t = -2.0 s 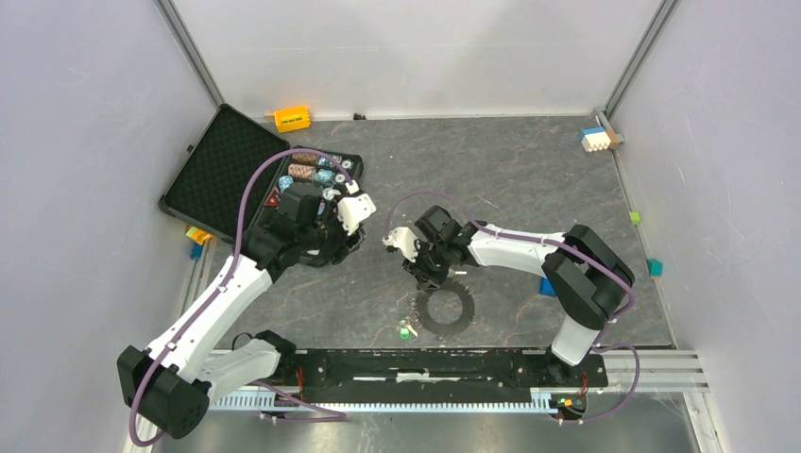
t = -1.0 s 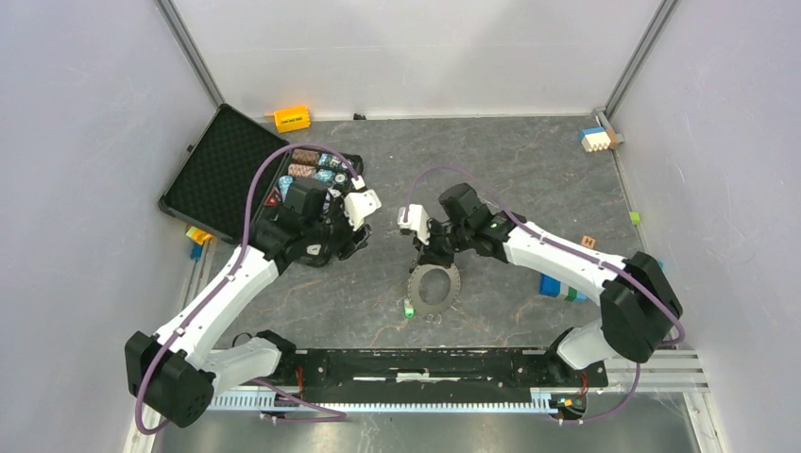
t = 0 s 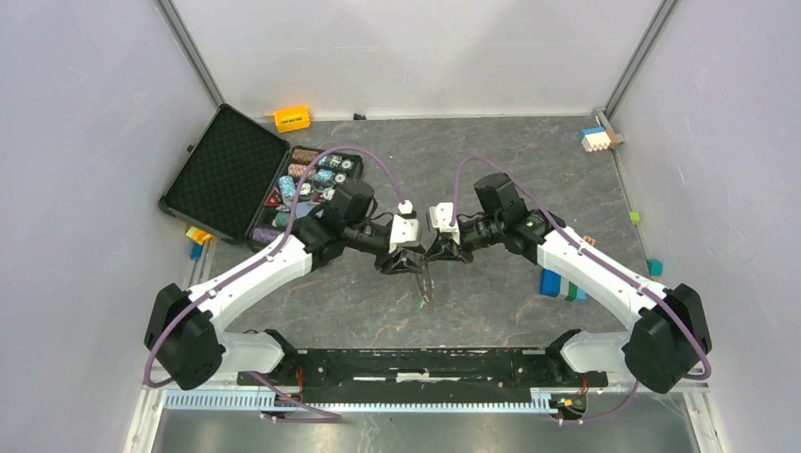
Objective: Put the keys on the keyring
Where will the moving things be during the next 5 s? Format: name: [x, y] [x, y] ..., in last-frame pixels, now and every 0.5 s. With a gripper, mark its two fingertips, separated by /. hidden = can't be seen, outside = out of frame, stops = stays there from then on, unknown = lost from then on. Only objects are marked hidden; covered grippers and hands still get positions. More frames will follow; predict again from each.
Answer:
large metal keyring disc: [423, 278] [435, 280] [428, 274] [425, 271] [433, 267] [432, 262] [428, 266] [431, 269] [428, 266] [421, 261] [429, 267]
key with green tag: [423, 303] [448, 310] [411, 296] [418, 290] [448, 289] [435, 280] [423, 293] [439, 296] [433, 287] [407, 284] [434, 295]
key with blue tag: hidden [413, 272] hidden hidden hidden hidden hidden hidden [421, 264] [456, 258] hidden
robot's left gripper: [425, 253]/[423, 270] [425, 259]/[425, 260] [425, 258]/[425, 258] [417, 270]/[417, 271] [417, 251]/[417, 265] [425, 251]/[425, 251] [426, 252]/[426, 252] [428, 258]/[428, 266] [418, 239]/[420, 255] [427, 248]/[427, 252] [428, 251]/[428, 251]

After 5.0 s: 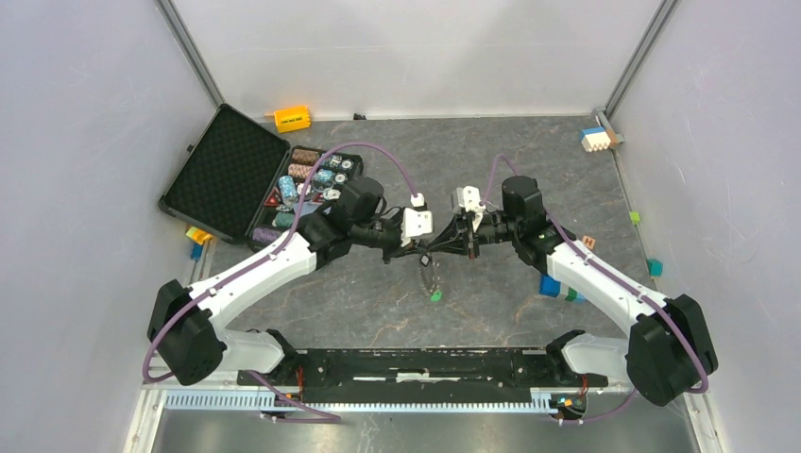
robot's left gripper: [428, 251]/[428, 251] [428, 253]/[428, 253] [424, 257]/[424, 257] [423, 255]/[423, 255] [422, 251]/[422, 251] [423, 256]/[423, 256] [423, 257]/[423, 257] [421, 239]/[423, 255] [408, 237]/[411, 259] [420, 247]/[419, 270] [429, 252]/[429, 266]

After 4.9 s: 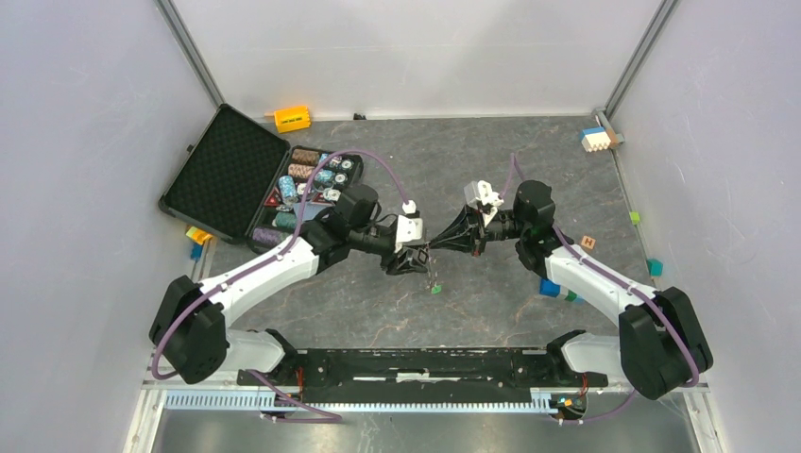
large metal keyring disc: [429, 263] [429, 264] [429, 264] [429, 263] [432, 262] [433, 261] [422, 262] [427, 252] [446, 222] [448, 232] [448, 242]
key with green tag: [436, 288] [434, 290] [435, 291] [440, 289] [447, 284] [450, 282] [419, 295] [423, 280] [461, 249] hidden [449, 247]
robot's left gripper: [428, 251]/[427, 270] [425, 259]/[425, 260] [421, 252]/[421, 252] [420, 248]/[420, 248] [419, 249]/[419, 249] [421, 248]/[421, 248] [426, 239]/[426, 239] [421, 228]/[421, 228] [455, 192]/[455, 192] [441, 227]/[441, 227] [422, 263]/[422, 263]
robot's right gripper: [429, 243]/[429, 243] [431, 244]/[431, 244] [432, 246]/[432, 246] [431, 244]/[431, 244] [430, 243]/[430, 243] [430, 244]/[430, 244] [428, 244]/[428, 244] [434, 246]/[435, 236] [461, 226]/[468, 203] [472, 231]/[480, 207] [476, 247]/[483, 223]

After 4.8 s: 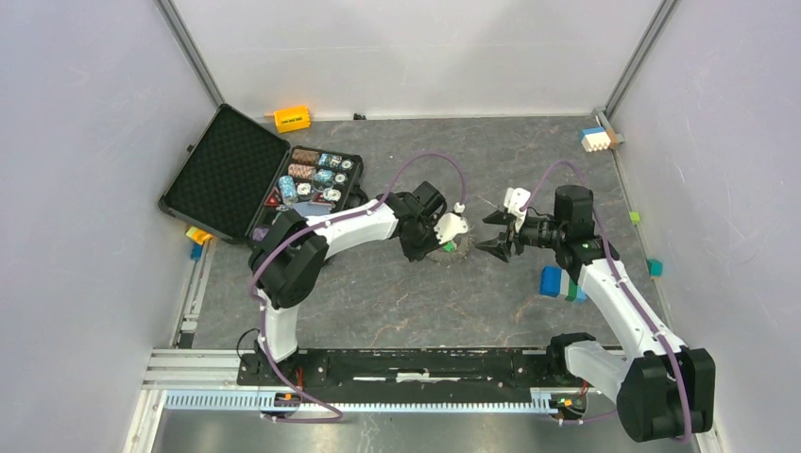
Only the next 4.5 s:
robot's left gripper: [421, 258]/[421, 258] [416, 271]/[416, 272] [407, 279]/[409, 284] [392, 286]/[398, 300] [376, 235]/[392, 262] [324, 188]/[355, 206] [293, 184]/[329, 196] [282, 191]/[319, 199] stops
robot's right gripper: [476, 244]/[482, 220] [476, 250]/[482, 226] [476, 251]/[481, 227] [476, 251]/[481, 228] [478, 243]/[489, 216] [500, 204]/[530, 181] [519, 187]/[557, 172] [531, 195]/[570, 183] [524, 197]/[563, 182] [516, 204]/[552, 184]

